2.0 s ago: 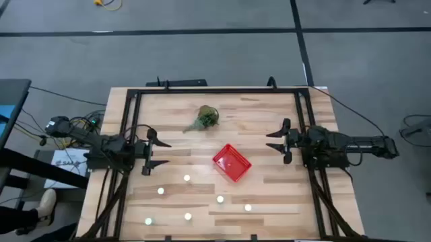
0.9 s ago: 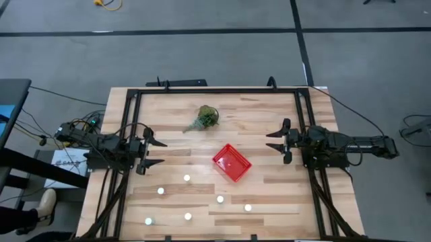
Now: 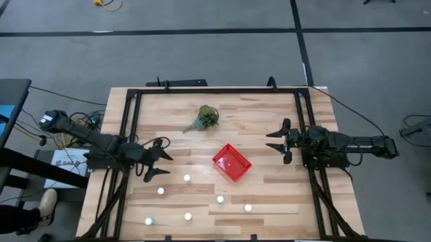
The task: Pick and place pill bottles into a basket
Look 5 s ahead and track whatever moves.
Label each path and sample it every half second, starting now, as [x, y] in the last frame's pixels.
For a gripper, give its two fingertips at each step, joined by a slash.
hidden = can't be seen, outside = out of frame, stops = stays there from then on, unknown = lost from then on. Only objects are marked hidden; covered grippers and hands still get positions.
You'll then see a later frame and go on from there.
white-capped pill bottle: [187, 178] [187, 178] [187, 178] [187, 178] [189, 177] [201, 165] [211, 155] [216, 159] [221, 159] stops
robot's left gripper: [173, 161]/[171, 173] [181, 166]/[177, 178] [189, 172]/[185, 183] [190, 172]/[187, 183] [191, 174]/[190, 179] [205, 162]/[204, 167] [216, 153]/[215, 159] [218, 156]/[217, 161] [222, 154]/[221, 159] [225, 157]/[224, 162] [226, 155]/[224, 162]

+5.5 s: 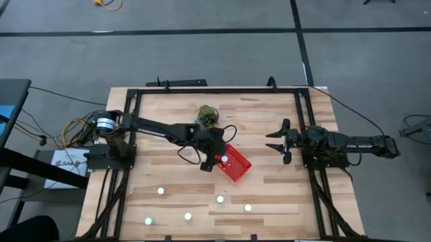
white-capped pill bottle: [220, 200] [220, 200] [220, 200] [220, 200] [220, 200] [220, 200] [221, 199] [225, 192] [231, 170] [235, 161] [235, 162]
robot's left gripper: [225, 152]/[222, 162] [215, 181]/[209, 192] [220, 190]/[214, 200] [221, 194]/[215, 205] [225, 195]/[219, 205] [226, 194]/[220, 204] [224, 196]/[221, 201] [228, 190]/[226, 196] [235, 163]/[233, 168] [237, 159]/[236, 164] [237, 160]/[235, 167]

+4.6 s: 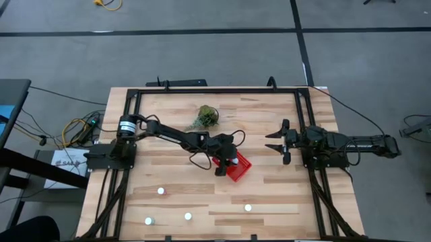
white-capped pill bottle: [248, 208] [248, 208] [248, 208] [248, 208] [248, 208] [248, 208] [248, 208] [248, 207] [249, 206] [249, 201] [247, 184]
robot's left gripper: [237, 160]/[236, 164] [237, 160]/[235, 168] [240, 157]/[237, 169] [234, 188]/[228, 201] [242, 197]/[236, 209] [249, 200]/[242, 212] [250, 201]/[244, 212] [250, 204]/[245, 213] [252, 204]/[248, 211] [253, 199]/[250, 204] [251, 178]/[249, 183]

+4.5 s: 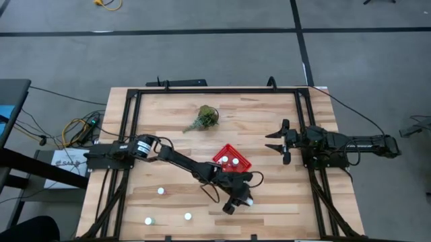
white-capped pill bottle: [249, 201] [247, 184] [244, 167] [243, 164] [243, 162] [240, 162] stops
robot's left gripper: [253, 199]/[250, 204] [251, 178]/[249, 183] [247, 164]/[245, 169] [246, 163]/[245, 168] [245, 161]/[244, 166] [245, 156]/[244, 162] [244, 156]/[242, 166] [227, 170]/[222, 180] [196, 173]/[194, 183] [178, 178]/[177, 189] [164, 183]/[164, 193]

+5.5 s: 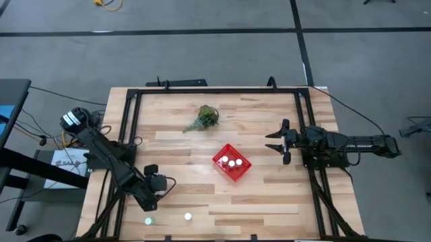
white-capped pink pill bottle: [162, 191] [162, 191] hidden [192, 172] [206, 158] [213, 160] [223, 165] [224, 165] hidden hidden hidden
robot's left gripper: [162, 186]/[162, 196] [165, 188]/[165, 196] [169, 187]/[169, 191] [197, 170]/[197, 173] [210, 155]/[210, 159] [218, 158]/[218, 162] [225, 163]/[225, 167] [227, 161]/[227, 166] [229, 167]/[228, 171] [232, 166]/[231, 171] [233, 165]/[231, 173]

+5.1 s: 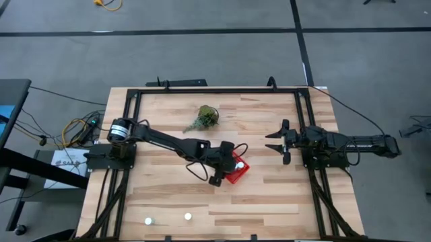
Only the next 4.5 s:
robot's left gripper: [234, 164]/[232, 173] [219, 175]/[215, 185] [200, 193]/[197, 204] [186, 211]/[183, 223] [190, 210]/[186, 222] [192, 211]/[188, 222] [192, 212]/[190, 218] [203, 195]/[202, 200] [218, 171]/[217, 177] [228, 166]/[226, 171]

